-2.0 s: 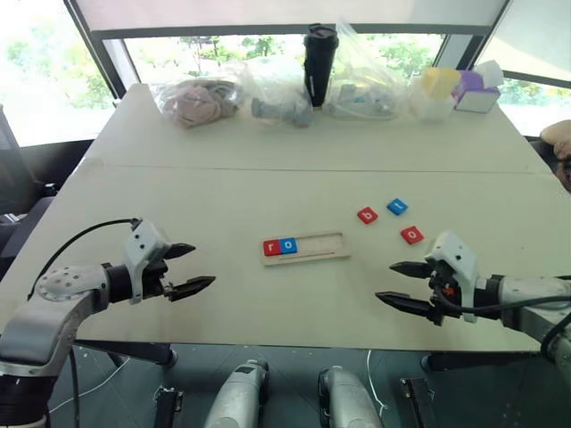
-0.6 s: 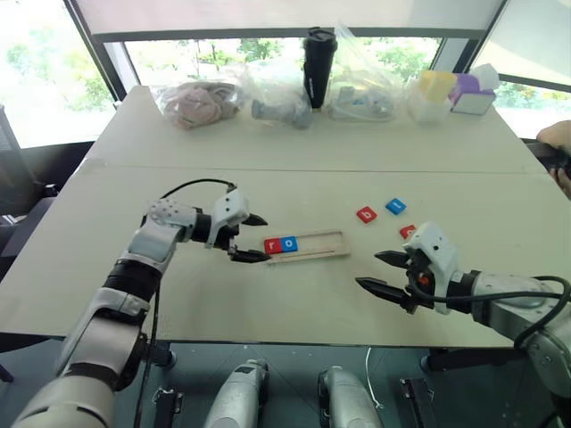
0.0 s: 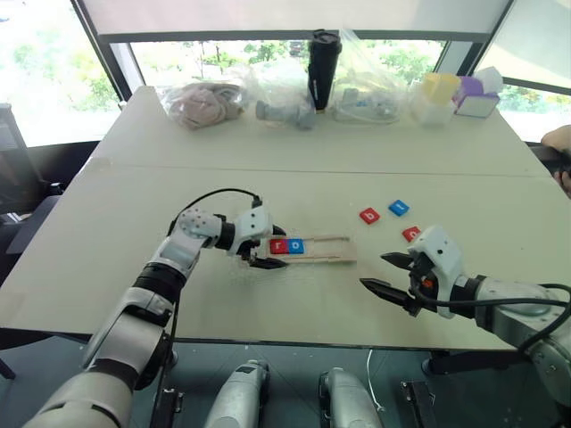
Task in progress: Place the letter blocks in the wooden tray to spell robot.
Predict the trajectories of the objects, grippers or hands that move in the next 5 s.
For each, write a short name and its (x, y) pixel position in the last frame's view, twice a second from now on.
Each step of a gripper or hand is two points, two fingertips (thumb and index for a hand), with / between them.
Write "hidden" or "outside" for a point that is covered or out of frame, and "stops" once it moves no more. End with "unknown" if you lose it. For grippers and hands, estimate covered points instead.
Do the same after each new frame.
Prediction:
wooden tray: (311, 250) (307, 243) (304, 251) stops
red letter b block: (369, 216) (367, 215) (367, 215) (367, 215) (365, 215) hidden (360, 214) (359, 212) (377, 203) (385, 245) (381, 266)
left gripper: (287, 234)/(289, 265) (284, 227)/(285, 258) (282, 232)/(278, 262) (281, 227)/(278, 262) (269, 222)/(267, 259) (235, 225)/(246, 259) (222, 224)/(239, 257) (220, 226)/(237, 260) (220, 209)/(239, 242) (253, 222)/(265, 260) (258, 228)/(268, 267)
right gripper: (380, 256)/(360, 280) (385, 253)/(362, 276) (379, 257)/(358, 278) (376, 257)/(354, 278) (378, 224)/(354, 243) (356, 209)/(333, 228) (367, 191)/(345, 202) (363, 204)/(347, 213) (382, 200)/(366, 204) (392, 243)/(374, 245) (382, 256)/(365, 261)
human hand: (565, 173)/(555, 174) (562, 169)/(551, 170) (562, 169)/(551, 170) (562, 169)/(551, 170) (559, 169)/(550, 169) (556, 167)/(547, 167) (554, 165)/(544, 165) (553, 164)/(543, 164) (556, 166)/(546, 165) stops

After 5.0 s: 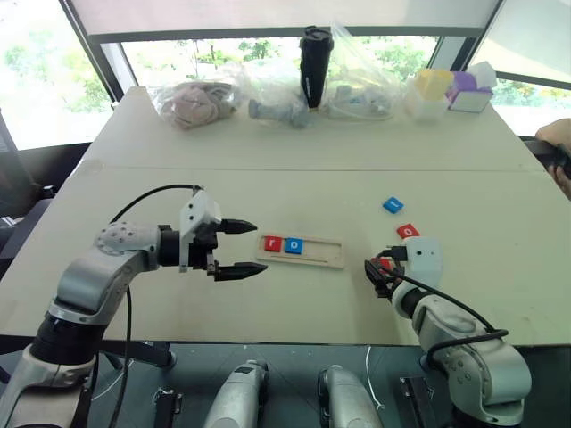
wooden tray: (301, 251) (302, 251) (302, 251) (302, 251) (299, 251) (297, 251) (295, 251) (292, 251) (289, 250) (292, 249) (294, 249)
red letter r block: (273, 243) (274, 244) (274, 244) (275, 244) (272, 244) (270, 244) (268, 244) (265, 244) (261, 243) (265, 243) (267, 243)
red letter b block: (381, 266) (381, 267) (380, 265) (377, 263) (344, 246) (310, 230) (284, 217) (280, 216) (286, 201) (356, 262) (376, 270)
left gripper: (258, 228)/(268, 267) (255, 242)/(258, 284) (252, 236)/(255, 279) (244, 230)/(249, 270) (238, 227)/(246, 267) (233, 225)/(243, 263) (230, 224)/(241, 261) (222, 223)/(236, 259) (219, 221)/(233, 257) (245, 226)/(253, 267) (252, 238)/(257, 279)
right gripper: (382, 256)/(365, 261) (411, 243)/(388, 269) (398, 251)/(385, 272) (386, 258)/(381, 274) (354, 234)/(347, 256) (323, 211)/(313, 237) (297, 193)/(286, 223) (285, 202)/(275, 229) (292, 193)/(283, 207) (360, 253)/(355, 272) (380, 256)/(371, 284)
human hand: (558, 167)/(549, 166) (558, 169)/(549, 168) (559, 169)/(550, 168) (560, 169)/(551, 169) (556, 167)/(547, 166) (552, 165)/(543, 163) (550, 163)/(542, 162) (546, 160)/(538, 159) (542, 158)/(534, 157) (544, 160)/(536, 160) (548, 163)/(540, 162)

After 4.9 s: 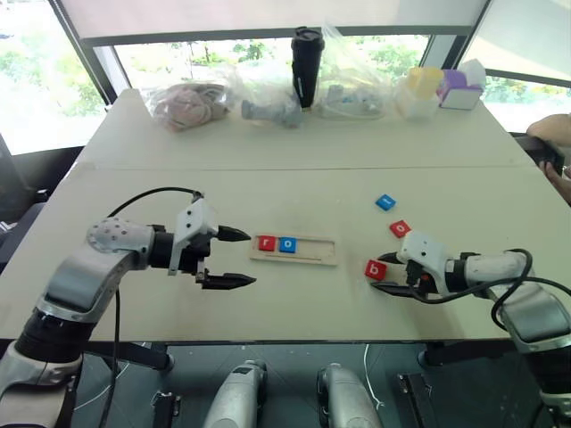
red letter r block: (267, 243) (267, 243) (266, 243) (265, 243) (263, 243) (261, 243) (257, 243) stops
blue letter o block: (287, 244) (287, 244) (286, 244) (285, 244) (284, 244) (280, 244) (275, 243) stops
red letter b block: (376, 270) (376, 270) (375, 270) (342, 258) (309, 246) (302, 247) (294, 244) (286, 242) stops
left gripper: (252, 238)/(257, 279) (253, 238)/(259, 280) (251, 238)/(256, 279) (240, 236)/(247, 276) (228, 234)/(238, 273) (226, 229)/(239, 267) (226, 228)/(239, 265) stops
right gripper: (377, 259)/(369, 284) (389, 247)/(377, 284) (380, 259)/(370, 284) (346, 248)/(339, 270) (311, 236)/(309, 255) (305, 237)/(302, 256) (296, 234)/(294, 253) (288, 232)/(285, 251) (290, 225)/(288, 248) (293, 218)/(291, 246) (326, 199)/(316, 226)

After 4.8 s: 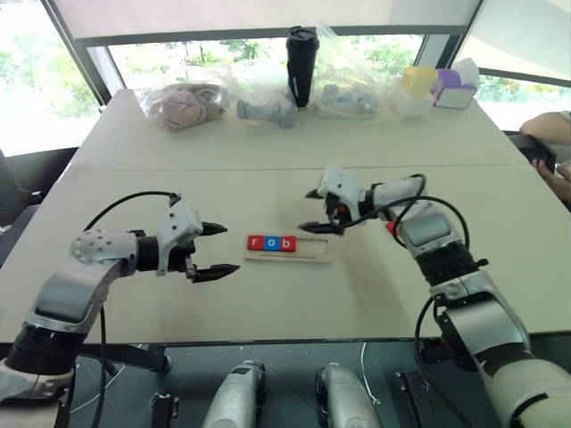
red letter o block: (395, 227) (395, 227) (394, 227) (394, 226) (396, 223) (382, 236) (365, 253) (363, 255) (362, 254) (351, 243) (332, 232)
left gripper: (228, 230)/(240, 267) (233, 224)/(246, 261) (238, 218)/(252, 255) (241, 226)/(253, 264) (243, 225)/(255, 264) (244, 226)/(256, 264) (244, 229)/(255, 267) (244, 231)/(254, 270) (243, 236)/(253, 275) stops
right gripper: (305, 196)/(298, 226) (358, 204)/(344, 224) (411, 211)/(389, 222) (400, 216)/(381, 227) (401, 217)/(385, 222) (388, 232)/(372, 235) (377, 235)/(357, 242) (381, 236)/(367, 262) (371, 244)/(367, 275) (355, 233)/(352, 257) (336, 224)/(333, 241)

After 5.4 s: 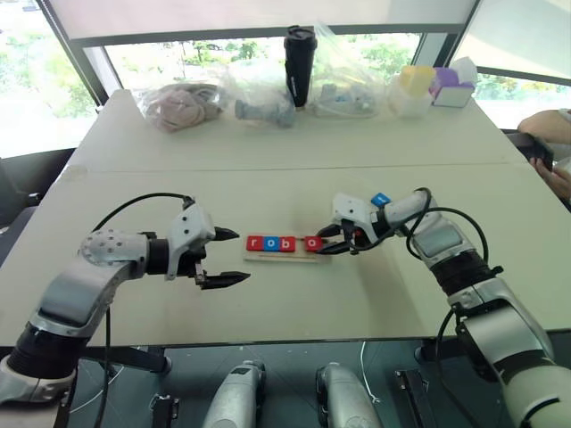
red letter o block: (313, 243) (304, 243) stops
blue letter t block: (380, 201) (380, 201) (380, 201) hidden (377, 200) (377, 200) (380, 218) (379, 241) (379, 259) stops
left gripper: (240, 235)/(251, 275) (241, 235)/(252, 274) (241, 234)/(252, 273) (240, 233)/(252, 271) (244, 228)/(257, 267) (245, 228)/(258, 267) (248, 230)/(259, 269) (251, 233)/(261, 272) (252, 235)/(261, 275) (246, 239)/(254, 280) (239, 243)/(247, 284)
right gripper: (316, 234)/(316, 252) (306, 234)/(306, 252) (303, 229)/(302, 251) (316, 207)/(313, 238) (390, 183)/(370, 193) (382, 189)/(364, 202) (385, 210)/(366, 214) (386, 232)/(362, 231) (390, 247)/(361, 243) (392, 248)/(373, 264) (392, 250)/(381, 279)

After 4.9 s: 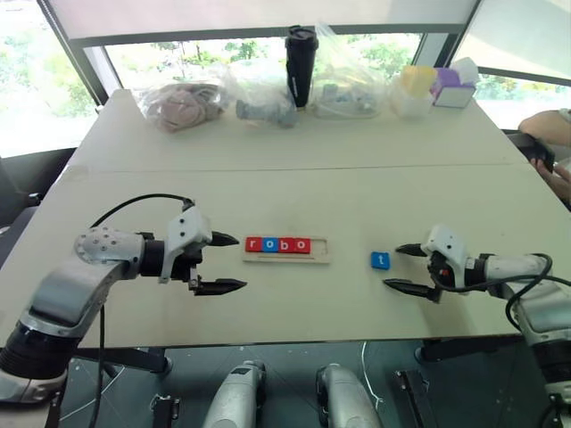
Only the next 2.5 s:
blue letter t block: (380, 260) (375, 259) (333, 234) (326, 245) (318, 244) (318, 243)
right gripper: (394, 249)/(383, 281) (381, 253)/(375, 270) (339, 226)/(335, 243) (330, 236)/(327, 254) (322, 235)/(319, 254) (318, 230)/(316, 253)

